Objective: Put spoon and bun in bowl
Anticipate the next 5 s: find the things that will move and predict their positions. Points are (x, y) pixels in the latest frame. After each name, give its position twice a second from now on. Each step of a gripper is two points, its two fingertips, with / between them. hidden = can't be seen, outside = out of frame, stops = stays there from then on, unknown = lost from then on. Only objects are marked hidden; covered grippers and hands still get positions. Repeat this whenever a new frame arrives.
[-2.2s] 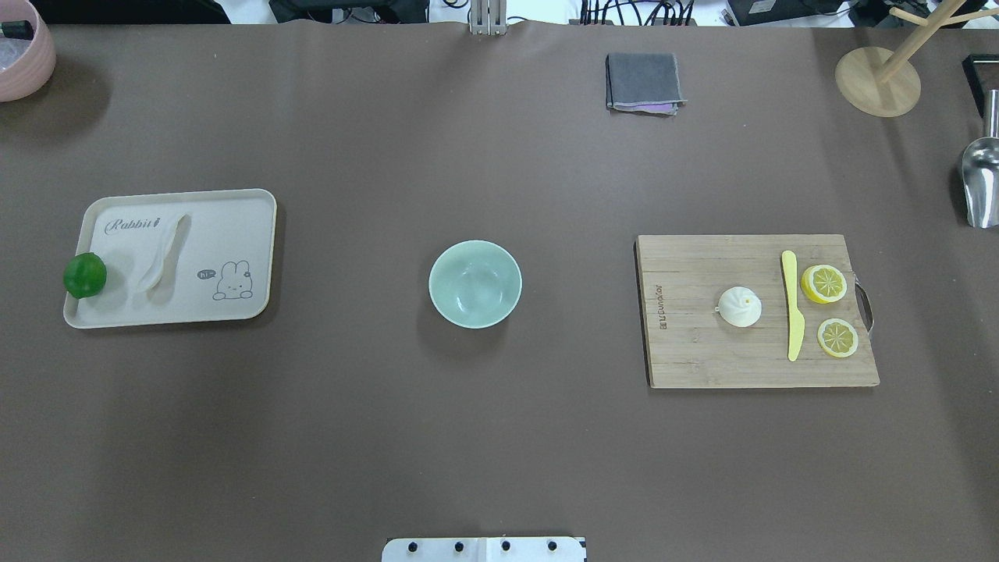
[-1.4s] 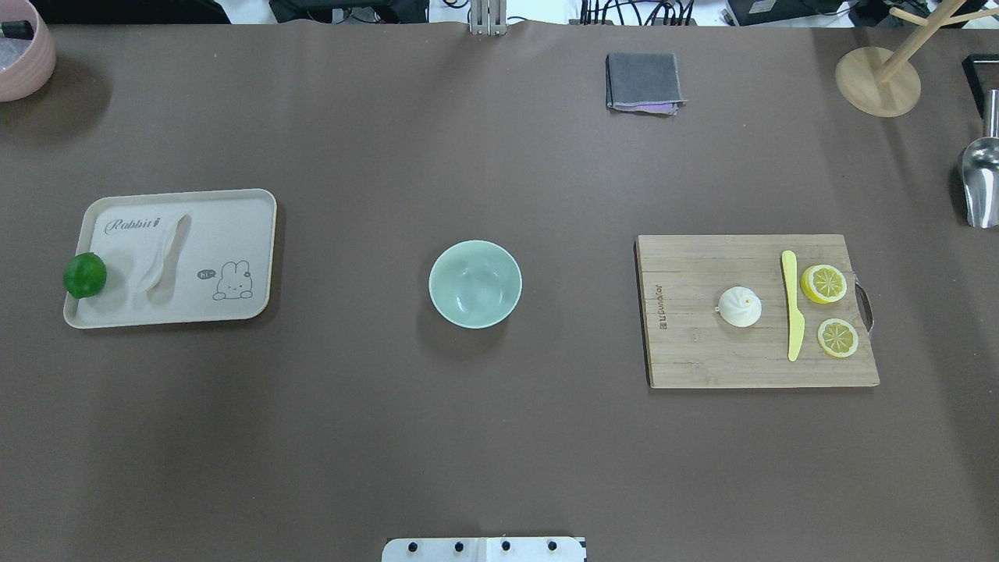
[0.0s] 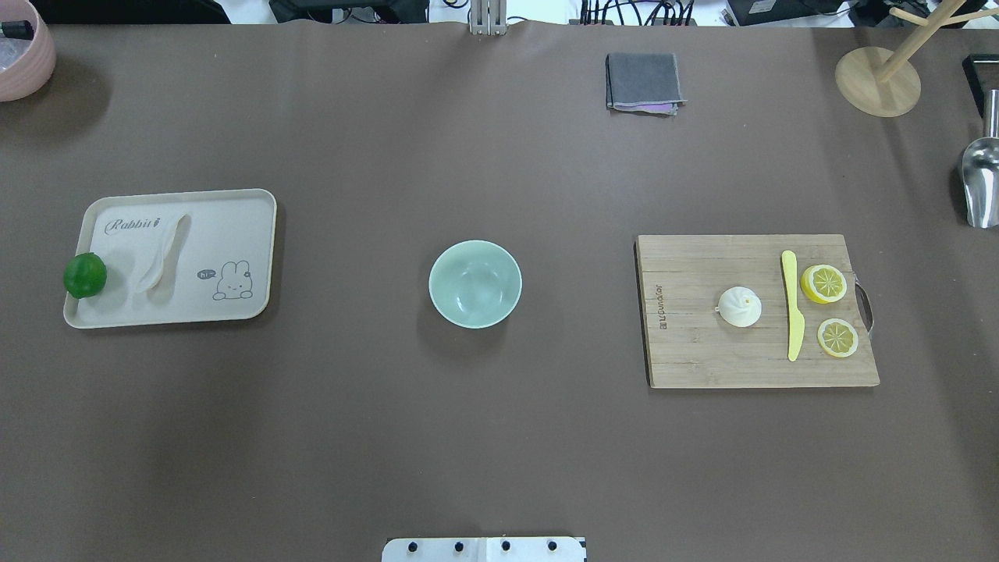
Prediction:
white steamed bun: (740, 306) (740, 306) (740, 306) (740, 306) (740, 306) (740, 306) (737, 307) (705, 298) (596, 269) (501, 261) (476, 275)
robot's left gripper: outside outside outside outside/(46, 168) (66, 165)/(127, 171) (97, 172)/(158, 176) (100, 173)/(161, 177) (105, 175)/(164, 180) (118, 186)/(176, 192) (124, 188)/(181, 194) (136, 204)/(193, 211)
robot's right gripper: outside outside outside (872, 223)/(929, 222) (764, 274)/(819, 269) (734, 299)/(779, 292) (728, 307)/(764, 301) (711, 299)/(721, 298) (597, 268)/(605, 269) (493, 251)/(499, 252) (461, 254)/(500, 261)

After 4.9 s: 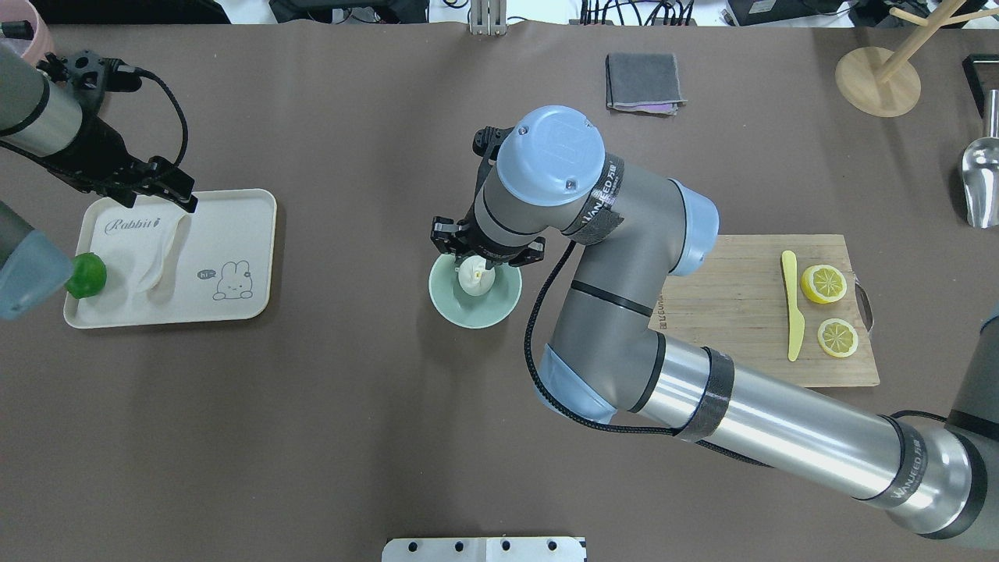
white soup spoon: (159, 256) (159, 256) (159, 256) (159, 256) (159, 256) (169, 248) (239, 242) (386, 251) (434, 266) (486, 273) (495, 283)
robot's left gripper: (135, 201)/(192, 207) (129, 216)/(186, 223) (135, 223)/(181, 231) (139, 234)/(169, 239) (148, 241)/(174, 245) (166, 242)/(169, 242) (227, 214)/(230, 214) (382, 238)/(385, 238) (467, 256)/(471, 256) (485, 248)/(489, 248) (456, 240)/(502, 245)
robot's right gripper: (464, 257)/(491, 262) (541, 216)/(602, 230) (651, 194)/(711, 206) (674, 194)/(735, 206) (676, 192)/(738, 204) (692, 172)/(753, 188) (737, 151)/(798, 168) (847, 146)/(907, 157) (894, 151)/(955, 159) (903, 157)/(964, 164) (918, 163)/(980, 171)

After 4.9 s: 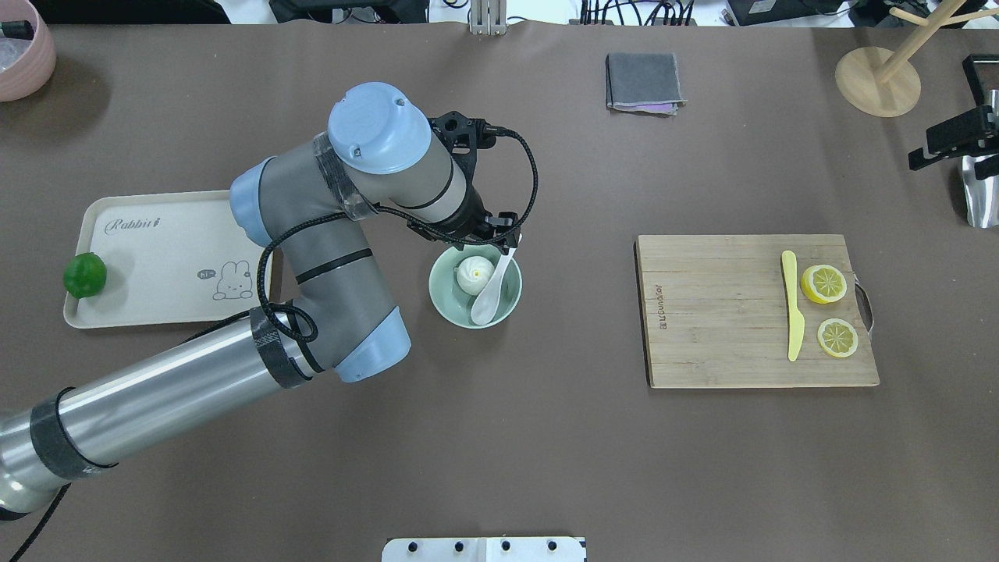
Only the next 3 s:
robot's left gripper: (463, 242)/(501, 246) (370, 217)/(424, 227) (138, 165)/(198, 187) outside outside outside outside
robot's right gripper: (914, 162)/(976, 170) (964, 183)/outside outside outside outside outside outside

